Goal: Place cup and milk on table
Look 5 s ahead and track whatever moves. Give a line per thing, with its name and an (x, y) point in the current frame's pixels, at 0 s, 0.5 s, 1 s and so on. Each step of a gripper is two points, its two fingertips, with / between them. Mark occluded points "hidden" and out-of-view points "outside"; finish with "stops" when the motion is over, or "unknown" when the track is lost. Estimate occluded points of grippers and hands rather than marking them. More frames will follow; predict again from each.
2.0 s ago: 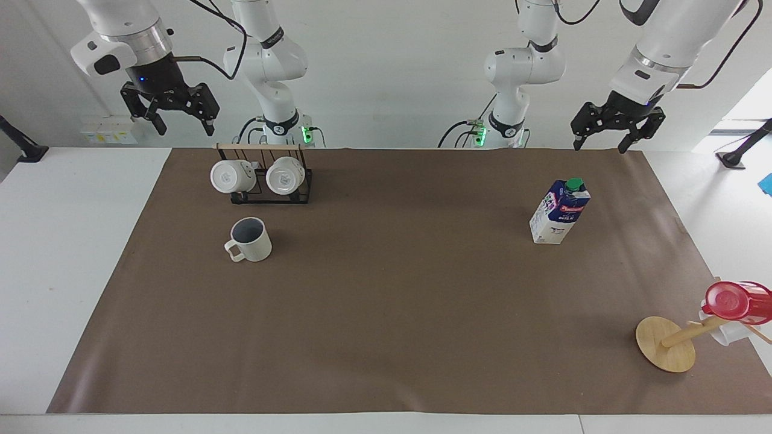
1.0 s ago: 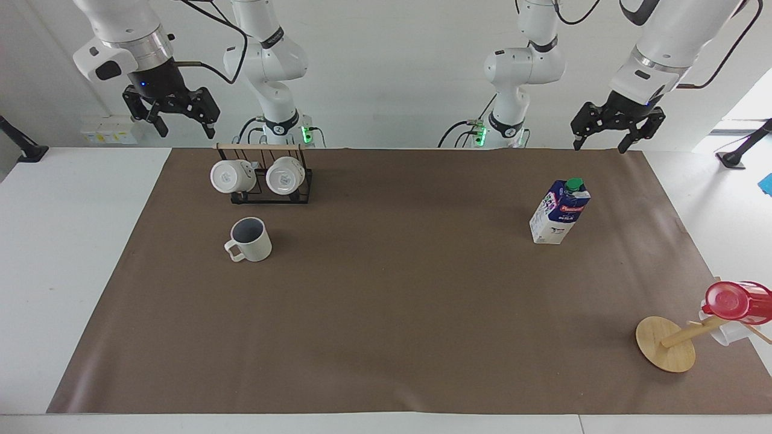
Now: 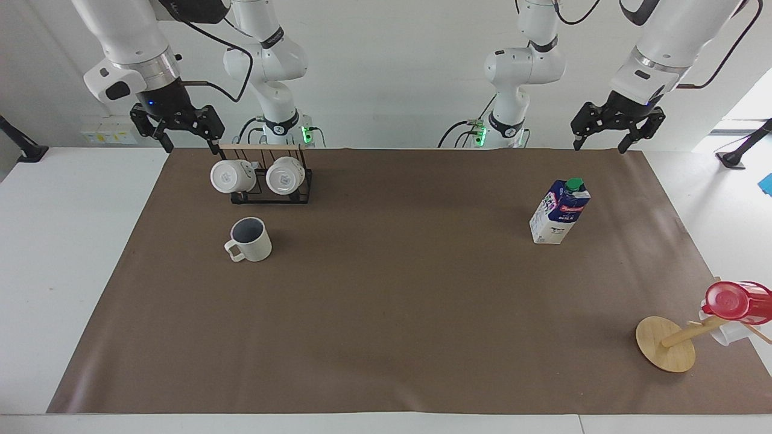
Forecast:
white mug with dark interior: (250, 239) (250, 239) (250, 239) (250, 239) (250, 239) (246, 242) (244, 247) (265, 246) (308, 235) (347, 225) (368, 224)
robot's right gripper: (171, 149)/(213, 151) (201, 188)/(240, 189) (232, 225)/(267, 227) (239, 235)/(273, 238) (240, 240)/(273, 242) (253, 243)/(262, 244) (257, 246)/(259, 246) (278, 249)/(280, 250) (325, 236)/(327, 237) (362, 226)/(364, 227) (386, 228)/(387, 229)

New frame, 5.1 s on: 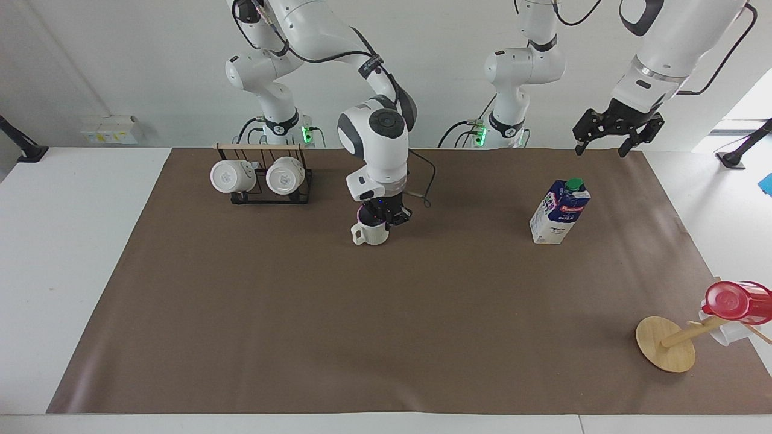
robot's left gripper: (582, 152)/(622, 153) (576, 167)/(615, 168) (571, 178)/(608, 178) (564, 187)/(601, 189) (559, 194)/(595, 197) (556, 197)/(592, 200) (555, 197)/(589, 202) (557, 198)/(586, 202) (557, 198)/(586, 202) (559, 198)/(583, 202) (562, 197)/(580, 200)
robot's right gripper: (386, 229)/(387, 229) (387, 228)/(388, 229) (385, 229)/(386, 229) (382, 228)/(388, 230) (369, 217)/(399, 225) (330, 194)/(367, 200) (272, 173)/(311, 177) (228, 165)/(267, 170) (188, 164)/(227, 169) (169, 168)/(208, 173) (163, 163)/(204, 167)

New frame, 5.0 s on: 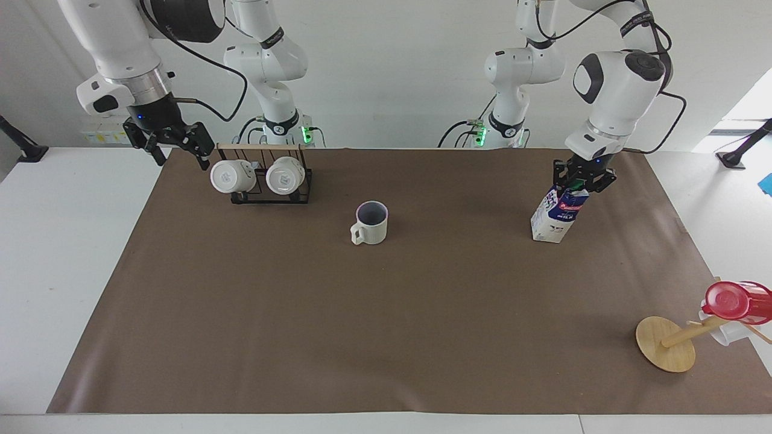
blue and white milk carton: (560, 210) (547, 205) (506, 201) (463, 202) (440, 212) (435, 215) stops
robot's left gripper: (562, 197)/(580, 199) (556, 192)/(574, 193) (510, 186)/(527, 186) (452, 185)/(468, 185) (435, 201)/(451, 201) (434, 202)/(451, 202) (424, 198)/(458, 198) (424, 193)/(458, 192) (438, 171)/(474, 169) (509, 163)/(546, 159) (573, 157)/(613, 154)
robot's right gripper: (163, 163)/(204, 167) (150, 123)/(194, 127) (147, 128)/(191, 133) (164, 142)/(207, 145) stops

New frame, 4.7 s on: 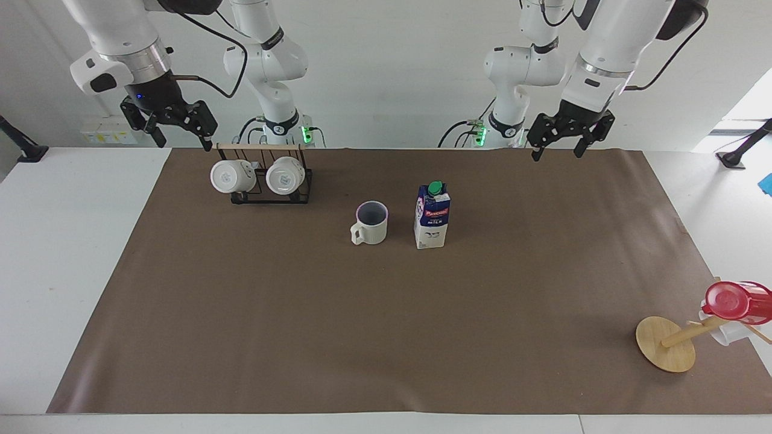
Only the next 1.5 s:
robot's left gripper: (541, 158)/(580, 154) (581, 157)/(621, 154) stops

